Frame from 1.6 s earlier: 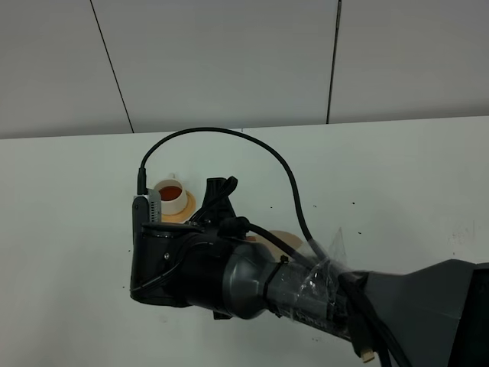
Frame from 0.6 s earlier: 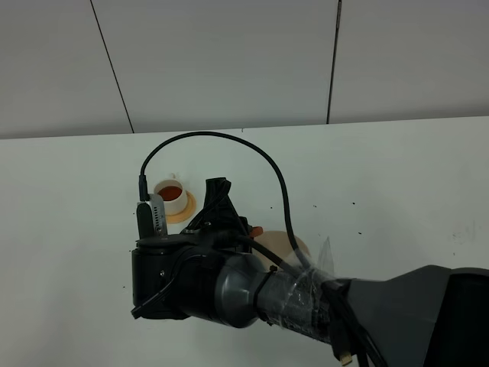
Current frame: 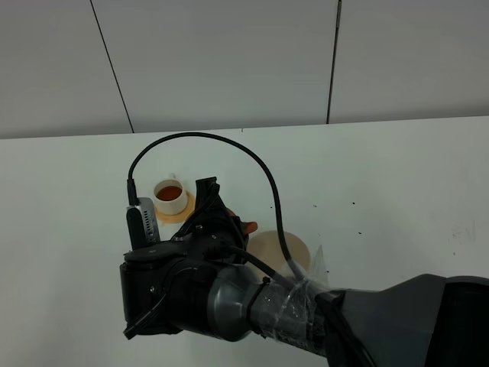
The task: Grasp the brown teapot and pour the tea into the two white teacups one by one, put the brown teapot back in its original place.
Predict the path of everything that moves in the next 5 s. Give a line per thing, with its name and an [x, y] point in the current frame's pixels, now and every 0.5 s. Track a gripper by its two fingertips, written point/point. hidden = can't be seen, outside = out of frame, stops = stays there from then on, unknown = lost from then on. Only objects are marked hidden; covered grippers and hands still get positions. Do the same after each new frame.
brown teapot: [214, 233] [202, 228] [190, 224] [198, 226] [199, 226] [195, 228] [194, 229] [190, 231] [187, 232] [186, 231] [184, 228]
black robot gripper: [241, 232]/[239, 222] [231, 226]/[228, 217] [221, 221]/[217, 211] [228, 223]/[224, 213] [228, 223]/[225, 214] [225, 224]/[221, 215] [224, 225]/[220, 216] [221, 227]/[216, 218] [217, 228]/[213, 219] [215, 226]/[211, 217] [214, 221]/[209, 213]

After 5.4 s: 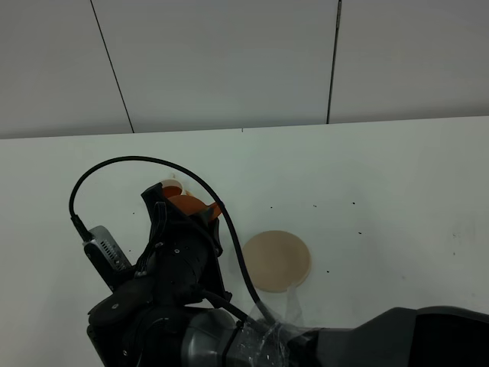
brown teapot: [183, 225] [184, 223] [189, 223] [194, 222] stops
black robot gripper: [212, 217]/[207, 209] [214, 216]/[209, 207] [219, 215]/[214, 207] [224, 214]/[218, 206] stops

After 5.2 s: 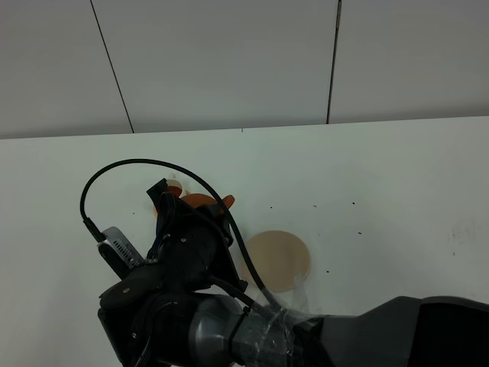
brown teapot: [196, 223] [192, 221] [192, 221] [192, 221] [192, 220] [192, 220] [193, 221] [193, 223] [173, 210] [154, 212] [150, 223]
black robot gripper: [225, 211]/[219, 203] [221, 209]/[214, 202] [220, 209]/[213, 202] [220, 209]/[213, 202] [220, 209]/[213, 202] [220, 209]/[213, 202] [221, 209]/[214, 203] [222, 213]/[216, 206] [206, 205]/[202, 196] [190, 212]/[191, 203] [184, 229]/[189, 221]

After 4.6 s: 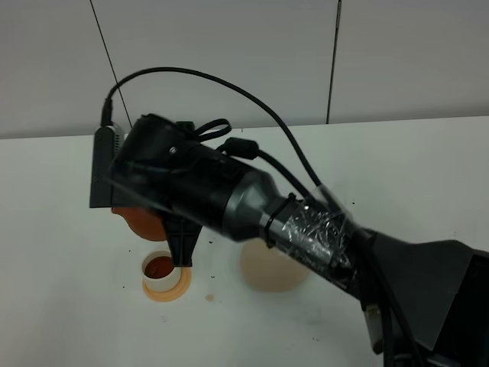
brown teapot: [150, 212] [151, 224] [162, 215] [196, 201] [244, 201] [265, 226] [275, 239] [279, 245] [275, 245] [275, 249] [277, 253]
black robot gripper: [186, 213]/[189, 204] [184, 232]/[190, 224] [195, 223]/[201, 215] [228, 212]/[234, 205] [273, 216]/[280, 209] [291, 244]/[299, 237] [301, 258]/[308, 251] [303, 265]/[311, 259] [298, 267]/[307, 261] [297, 270]/[306, 264] [299, 275]/[307, 269]

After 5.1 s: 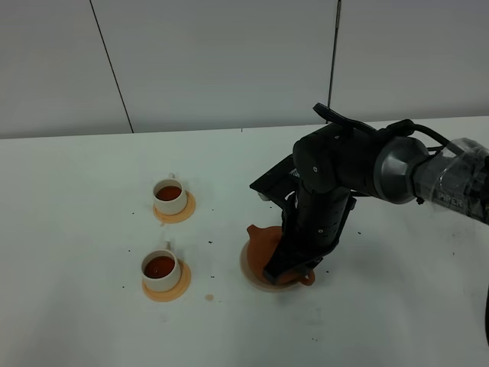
black robot gripper: [300, 276]/[308, 270] [296, 275]/[305, 268] [293, 279]/[311, 265] [292, 279]/[319, 259] [306, 226]/[333, 210] [384, 168]/[412, 155] outside outside outside outside outside

